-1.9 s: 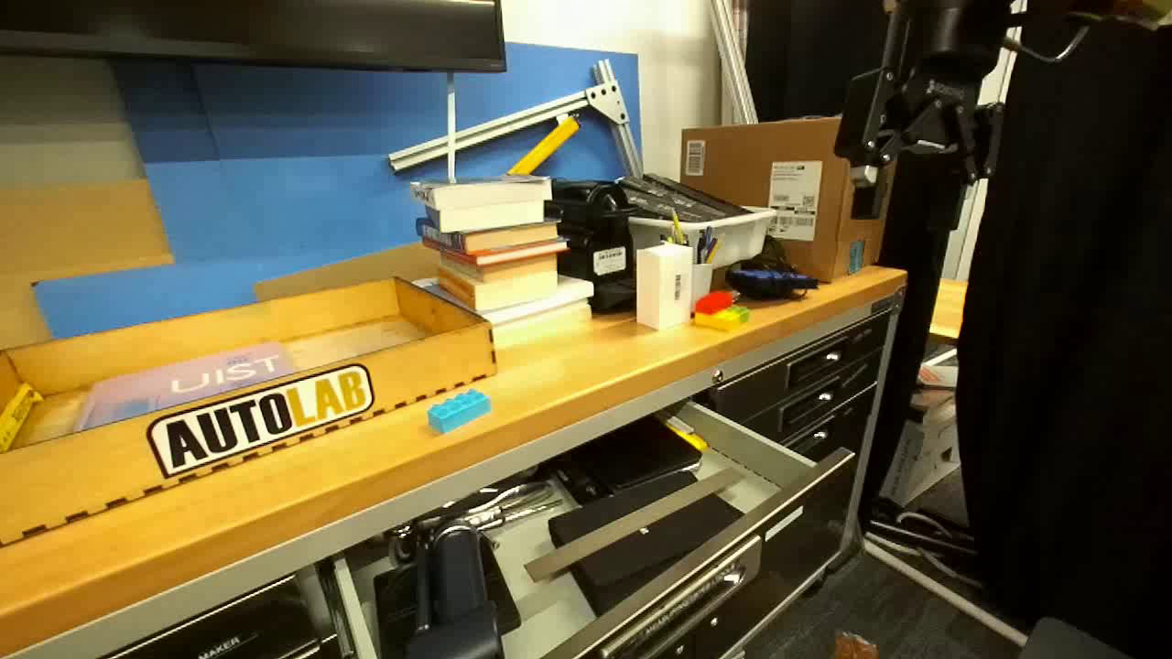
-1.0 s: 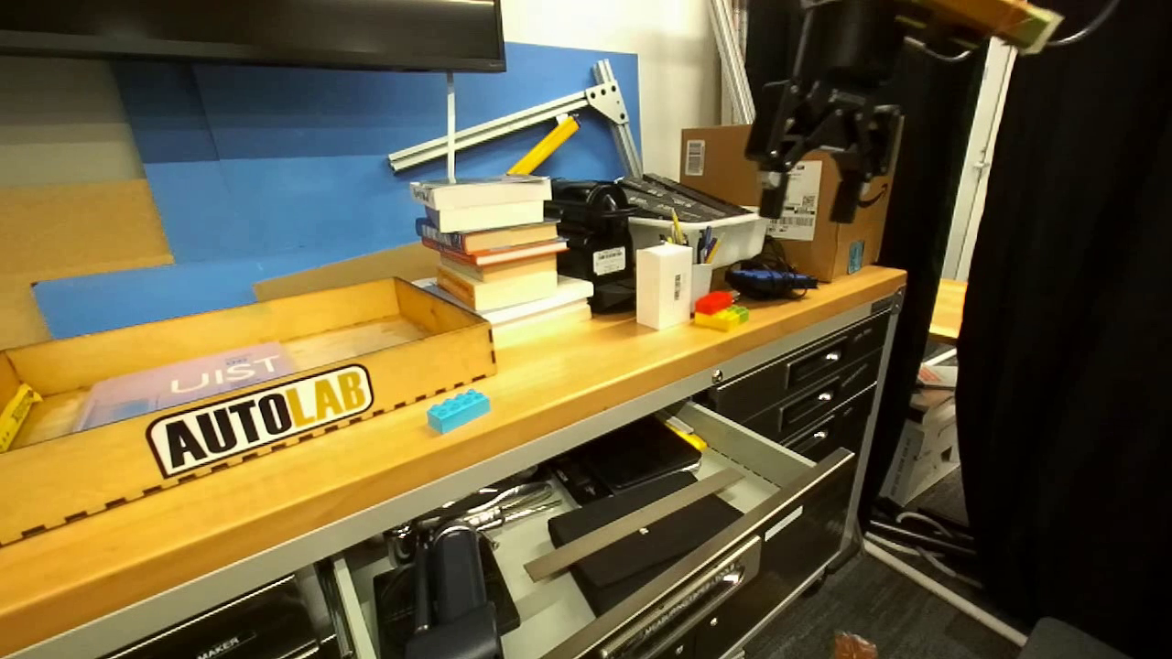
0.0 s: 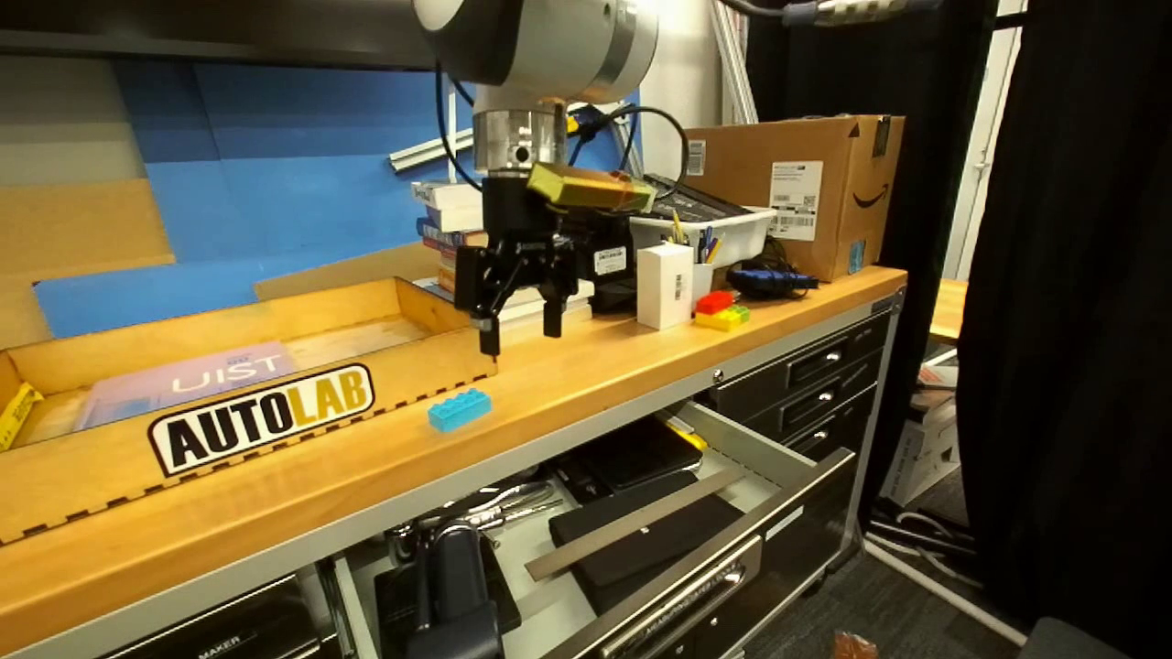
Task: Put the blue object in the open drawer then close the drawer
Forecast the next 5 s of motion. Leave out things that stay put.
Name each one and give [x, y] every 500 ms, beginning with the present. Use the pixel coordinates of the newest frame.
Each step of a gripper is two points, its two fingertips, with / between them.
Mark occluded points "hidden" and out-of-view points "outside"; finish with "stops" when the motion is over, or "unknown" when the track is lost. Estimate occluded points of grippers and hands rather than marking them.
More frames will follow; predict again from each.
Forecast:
blue toy brick: [460, 410] [460, 410] [460, 410] [461, 409] [483, 400] [504, 391] [555, 403] [608, 416] [653, 433] [672, 458] [680, 472]
gripper: [553, 337]/[497, 354] [491, 366]/[434, 397] [464, 375]/[408, 415] [478, 377]/[426, 418] [486, 393]/[447, 424] [517, 381]/[478, 411] [592, 365]/[555, 390] [638, 378]/[599, 402] [666, 419]/[627, 444] [687, 446]/[649, 475] [691, 451]/[653, 481]

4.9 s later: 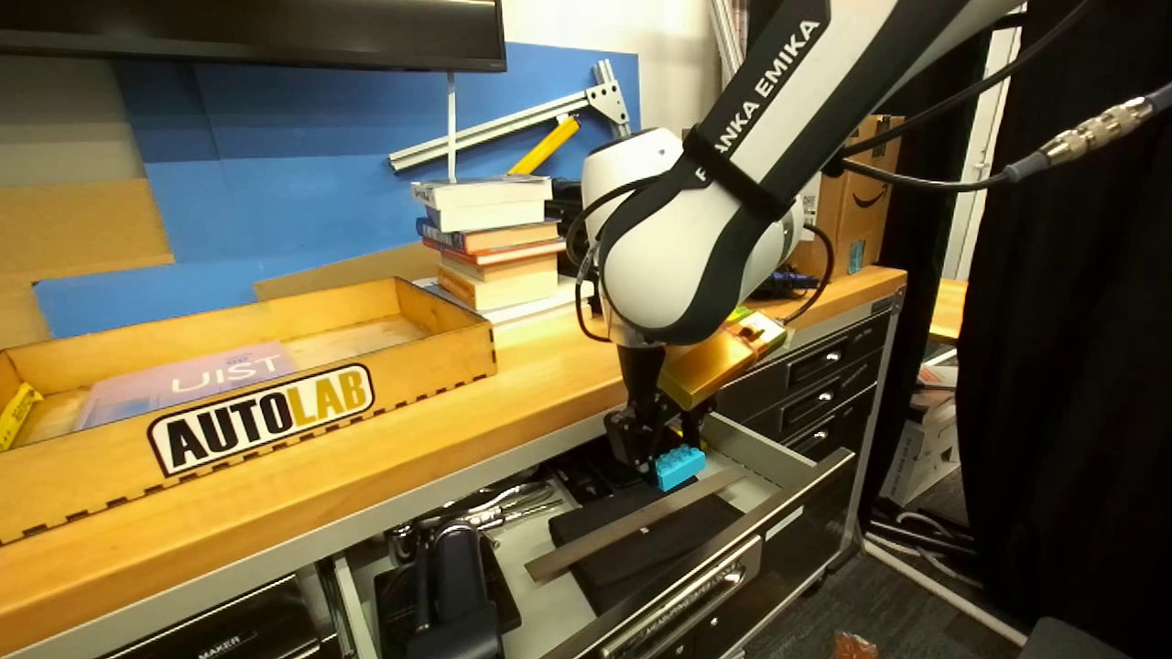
blue toy brick: [679, 467] [683, 486] [685, 500] [685, 500] [685, 500] [685, 500] [685, 500] [685, 500] [668, 487] [644, 470] hidden
black tool drawer with metal handle: [606, 546] [606, 546] [606, 546] [606, 546] [606, 546] [606, 546] [606, 546] [606, 546] [589, 539] [564, 532] [545, 528]
gripper: [691, 451]/[653, 481] [693, 447]/[646, 483] [684, 416]/[625, 444] [778, 354]/[713, 374] [868, 423]/[801, 446] [880, 446]/[816, 472] [880, 450]/[816, 476] [885, 483]/[826, 514] [816, 507]/[780, 526] [724, 517]/[721, 519] [692, 510]/[690, 511]

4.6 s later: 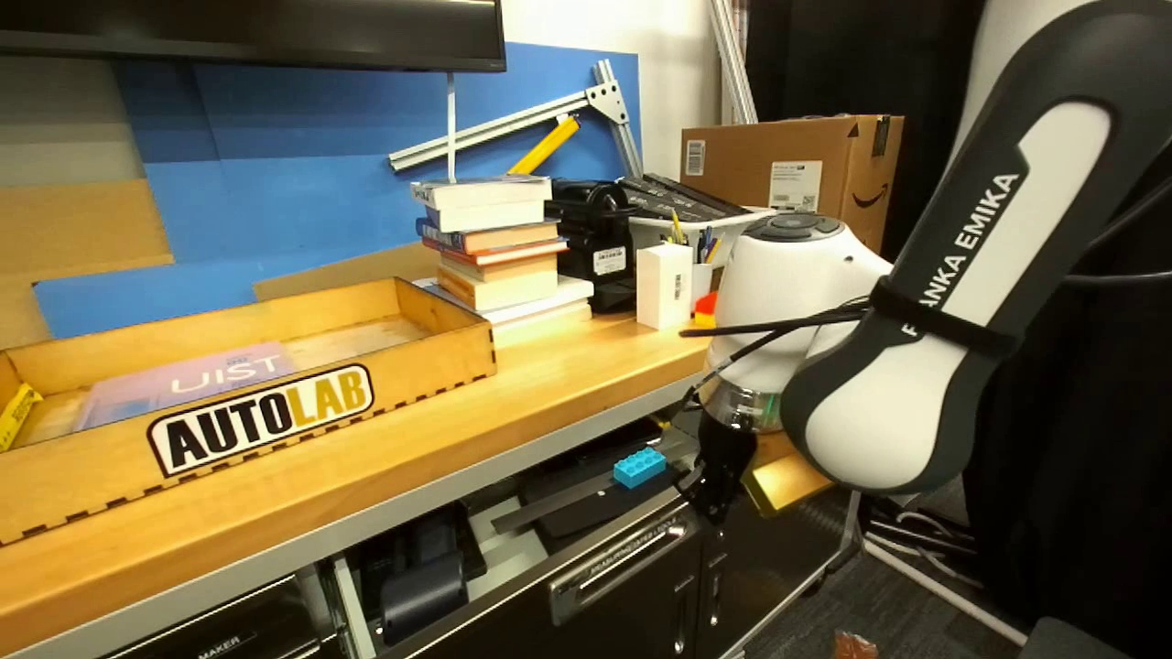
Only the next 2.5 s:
black tool drawer with metal handle: [559, 531] [542, 527] [526, 524] [512, 521] stops
gripper: [713, 520]/[712, 521] [686, 506]/[685, 507] [659, 486]/[658, 487] [643, 476]/[642, 476] [633, 469]/[632, 470] [623, 483]/[604, 491]

